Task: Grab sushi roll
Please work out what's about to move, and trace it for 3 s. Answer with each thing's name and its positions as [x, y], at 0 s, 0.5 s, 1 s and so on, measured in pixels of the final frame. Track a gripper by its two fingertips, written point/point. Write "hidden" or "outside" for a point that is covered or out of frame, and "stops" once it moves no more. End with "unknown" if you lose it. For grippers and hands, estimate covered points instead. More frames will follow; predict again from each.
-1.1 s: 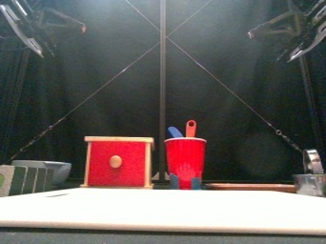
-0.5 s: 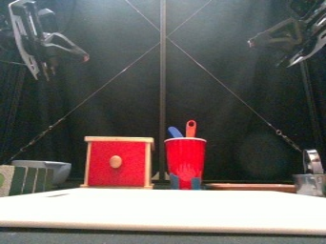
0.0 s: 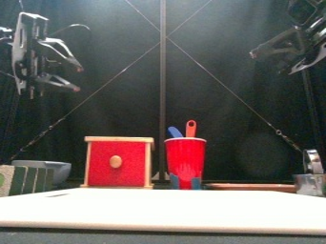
robot's left gripper: [75, 91]/[78, 62] [63, 117]/[72, 86] [60, 136]/[73, 110] [55, 147]/[70, 124] [31, 158]/[53, 136] [17, 164]/[44, 145] [19, 165]/[49, 149]
robot's right gripper: [257, 48]/[257, 48] [259, 52]/[258, 52] [258, 53]/[258, 53] [257, 55]/[256, 55] [256, 56]/[256, 56] [255, 57]/[255, 57] [256, 59]/[256, 59]

